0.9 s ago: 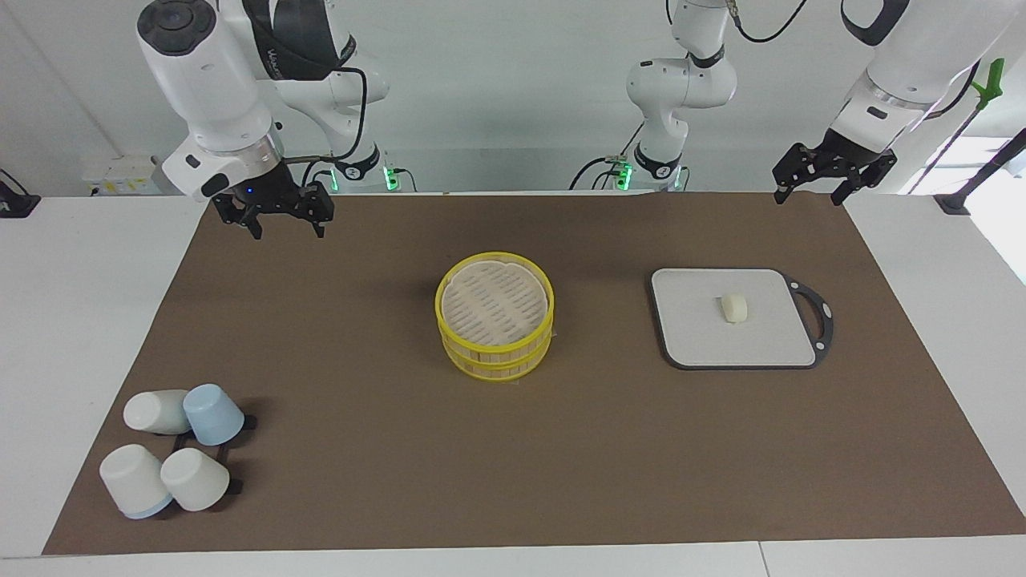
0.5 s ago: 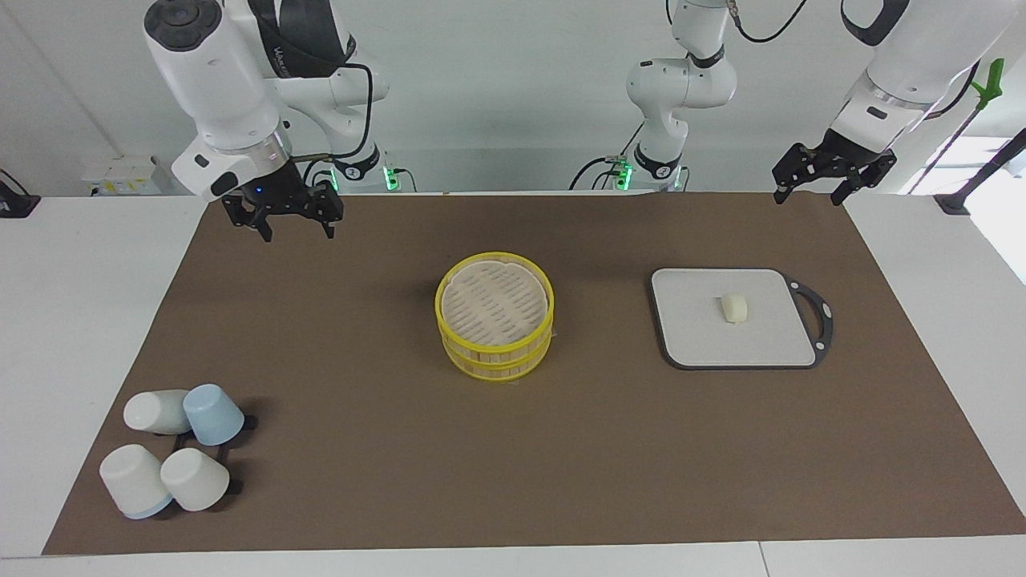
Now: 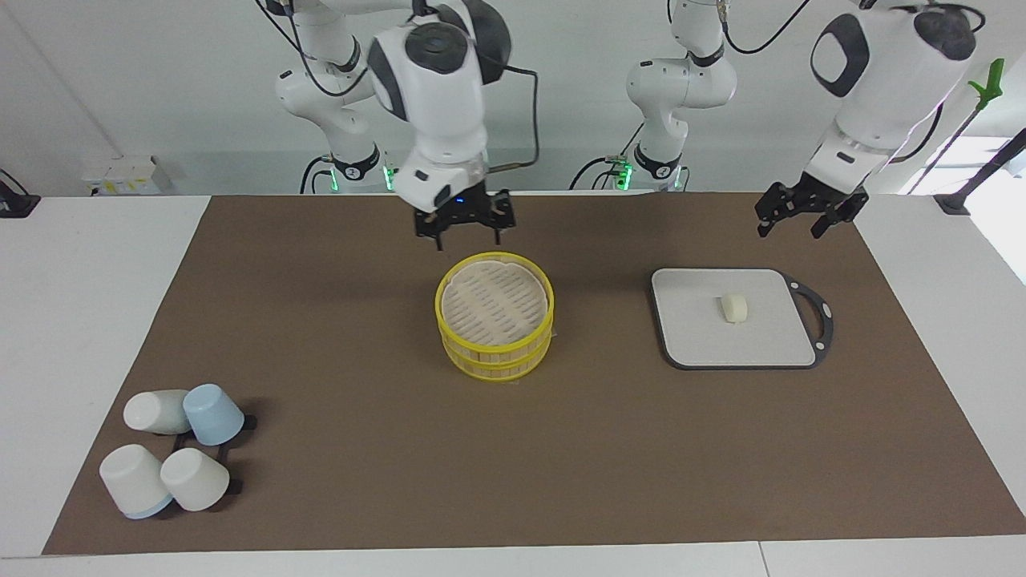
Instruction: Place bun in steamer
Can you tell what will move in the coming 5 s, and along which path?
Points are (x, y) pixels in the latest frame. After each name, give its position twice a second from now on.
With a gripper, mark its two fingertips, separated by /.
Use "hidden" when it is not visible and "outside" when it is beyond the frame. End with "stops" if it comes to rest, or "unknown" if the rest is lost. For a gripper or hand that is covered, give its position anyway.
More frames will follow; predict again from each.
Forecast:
yellow-rimmed steamer lid: (495, 305) (495, 305) (495, 305) (495, 305) (465, 309) (307, 308) (271, 311) (269, 314) (298, 310) (413, 300) (455, 301)
small white bun: (734, 308) (734, 308) (734, 308) (735, 305) (778, 265) (727, 263) (597, 289) (509, 310) stops
robot's left gripper: (762, 238)/(811, 238) (713, 297)/(754, 297) (708, 306)/(747, 306) (721, 308)/(729, 308) (769, 263)/(776, 263) (747, 252)/(754, 252) (535, 297)/(543, 296) (497, 314)/(506, 313) (482, 315)/(522, 309) (587, 283)/(633, 275) (785, 219)/(835, 217)
robot's right gripper: (459, 251)/(511, 247) (536, 294)/(583, 291) (532, 302)/(577, 299) (537, 304)/(562, 301) (532, 302)/(536, 301) (360, 281)/(364, 280) (330, 284)/(334, 283) (333, 285)/(337, 283) (340, 286)/(344, 285) (487, 281)/(491, 280) (524, 286)/(528, 285)

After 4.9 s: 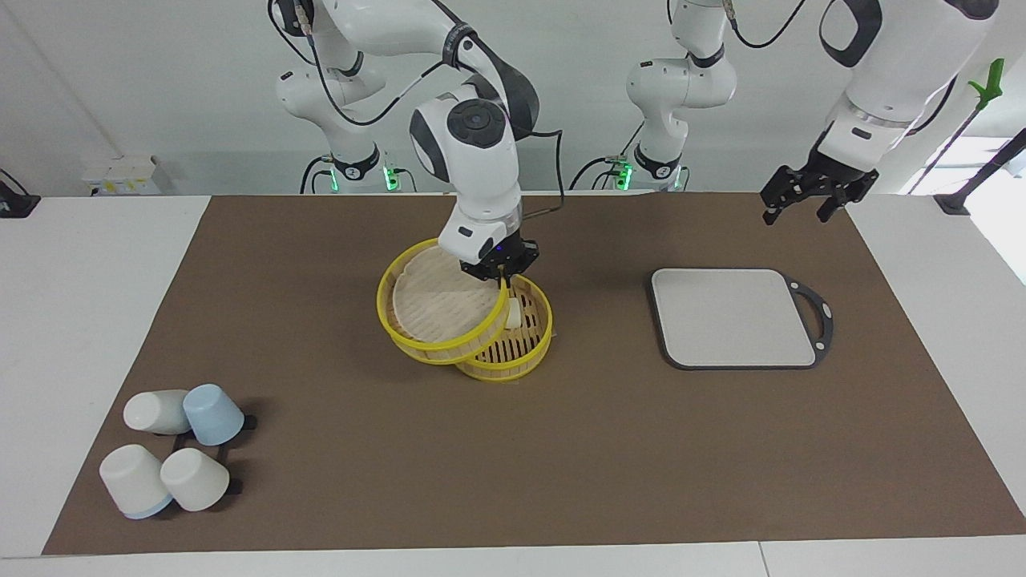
yellow-rimmed steamer lid: (444, 301) (487, 301) (495, 303) stops
robot's left gripper: (765, 223)/(815, 219) (786, 220)/(838, 220) (787, 212)/(840, 212) stops
robot's right gripper: (502, 287)/(506, 286) (554, 298)/(558, 298) (551, 302)/(555, 302) (546, 303)/(550, 302) (547, 304)/(551, 303) (545, 315)/(559, 313) (507, 312)/(555, 307) (366, 238)/(420, 231) (305, 233)/(359, 221) (284, 240)/(340, 230) (275, 240)/(331, 232)

